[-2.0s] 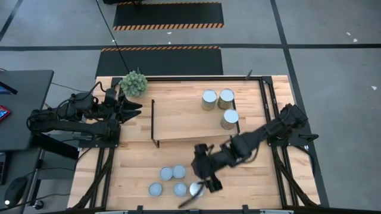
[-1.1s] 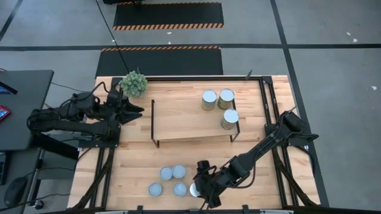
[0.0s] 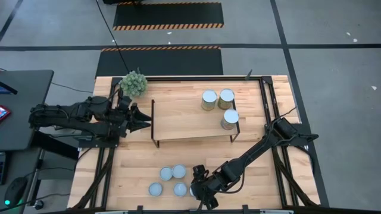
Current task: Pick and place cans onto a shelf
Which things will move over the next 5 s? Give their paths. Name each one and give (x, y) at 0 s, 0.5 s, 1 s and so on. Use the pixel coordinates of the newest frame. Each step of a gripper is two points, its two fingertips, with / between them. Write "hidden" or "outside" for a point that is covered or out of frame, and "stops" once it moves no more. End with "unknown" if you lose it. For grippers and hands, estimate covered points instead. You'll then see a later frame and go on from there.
tall can with silver lid: (196, 189) (198, 178) (204, 140) (208, 128) (211, 118) stops
robot's left gripper: (152, 120)/(151, 125) (152, 119)/(151, 124) (152, 118)/(151, 123) (152, 118)/(151, 123) (152, 118)/(151, 123) (152, 118)/(151, 123) (152, 119)/(151, 124) (154, 118)/(152, 124) (156, 118)/(154, 124) (156, 117)/(154, 123) (159, 119)/(159, 125)
robot's right gripper: (197, 199)/(192, 183) (198, 187)/(195, 172) (203, 147)/(203, 132) (207, 126)/(208, 112) (208, 124)/(210, 109) (210, 124)/(212, 108) (210, 122)/(212, 105) (226, 127)/(226, 110) (232, 125)/(231, 109) (232, 120)/(232, 104) (222, 120)/(225, 103)

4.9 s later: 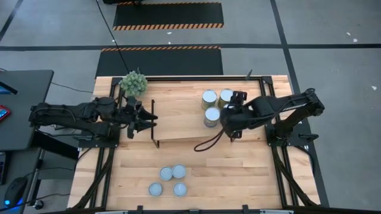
robot's left gripper: (158, 118)/(157, 124) (160, 117)/(160, 123) (160, 116)/(159, 123) (159, 116)/(159, 122) (159, 116)/(159, 122) (159, 116)/(159, 122) (159, 116)/(159, 122) (159, 116)/(159, 122) (159, 116)/(159, 122) (159, 126)/(156, 133) (159, 140)/(156, 147)
robot's right gripper: (226, 121)/(228, 104) (207, 118)/(210, 100) (190, 109)/(194, 93) (188, 93)/(194, 79) (195, 103)/(202, 90) (197, 105)/(203, 93) (199, 118)/(200, 103) (206, 117)/(205, 102) (205, 117)/(204, 102) (198, 126)/(198, 109) (193, 155)/(193, 138)

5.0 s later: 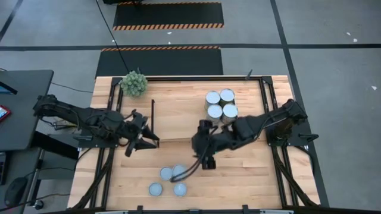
short can with grey lid: (179, 171) (179, 171) (179, 171) (179, 171) (179, 171) (177, 171) (178, 159) (183, 144) (189, 128) (193, 118) (195, 116)
robot's left gripper: (159, 140)/(156, 147) (151, 148)/(148, 153) (145, 146)/(142, 150) (145, 145)/(142, 150) (145, 145)/(142, 150) (145, 145)/(142, 150) (146, 143)/(144, 147) stops
robot's right gripper: (193, 155)/(193, 138) (178, 177)/(175, 160) (179, 182)/(173, 165) (182, 178)/(175, 162) (182, 177)/(176, 165) (179, 176)/(174, 164) (181, 170)/(176, 156) (186, 148)/(183, 133) (189, 135)/(188, 121) (195, 121)/(196, 108) (196, 123)/(197, 109)

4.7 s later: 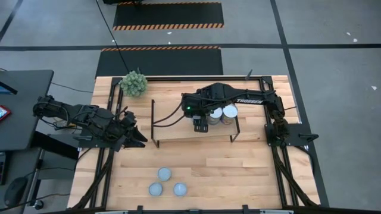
robot's left gripper: (147, 141)/(145, 146) (147, 141)/(145, 146) (147, 141)/(145, 146) (147, 141)/(145, 146) (147, 141)/(145, 146) (147, 141)/(145, 146) (147, 141)/(145, 146) (150, 133)/(149, 138) (151, 126)/(151, 131) stops
robot's right gripper: (196, 121)/(197, 109) (196, 123)/(198, 108) (197, 124)/(198, 109) (195, 121)/(197, 105) (194, 120)/(196, 104) (194, 120)/(196, 104) (191, 135)/(190, 118) (180, 168)/(179, 149) (181, 188)/(180, 169) (184, 193)/(181, 176) (178, 192)/(175, 174)

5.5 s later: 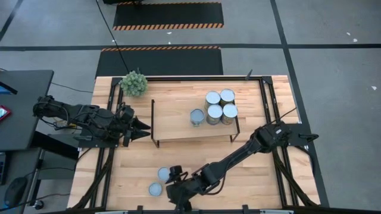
short can with grey lid: (180, 189) (180, 189) (181, 188) (182, 185) (181, 159) (181, 122) (186, 97) (190, 100) (193, 103) (195, 105) (196, 105)
robot's left gripper: (150, 128)/(150, 134) (150, 128)/(150, 134) (150, 128)/(150, 134) (150, 129)/(150, 135) (151, 122)/(151, 127) (150, 107)/(152, 113) (149, 97)/(153, 102) (155, 94)/(159, 99) (157, 94)/(161, 99) stops
robot's right gripper: (170, 201)/(166, 184) (180, 198)/(176, 182) (183, 198)/(178, 183) (183, 194)/(179, 182) (183, 176)/(181, 162) (178, 129)/(180, 116) (183, 101)/(187, 90) (188, 101)/(191, 90) (191, 108)/(193, 97) (194, 110)/(195, 98) (194, 111)/(195, 98)

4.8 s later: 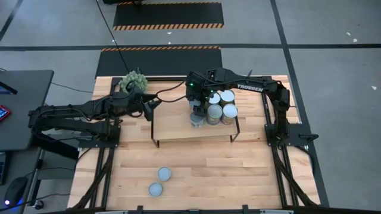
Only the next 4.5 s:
robot's left gripper: (158, 96)/(162, 101) (158, 96)/(162, 101) (158, 96)/(162, 101) (158, 96)/(162, 101) (161, 104)/(164, 110) (161, 127)/(159, 134) (156, 145)/(153, 152) (155, 159)/(153, 165) (156, 175)/(154, 180) (158, 176)/(157, 186)
robot's right gripper: (194, 111)/(195, 98) (191, 108)/(193, 94) (186, 95)/(190, 83) (188, 100)/(192, 88) (178, 102)/(180, 88) (172, 122)/(172, 107) (172, 148)/(174, 131) (186, 176)/(188, 157) (195, 197)/(198, 178) (194, 195)/(197, 176)

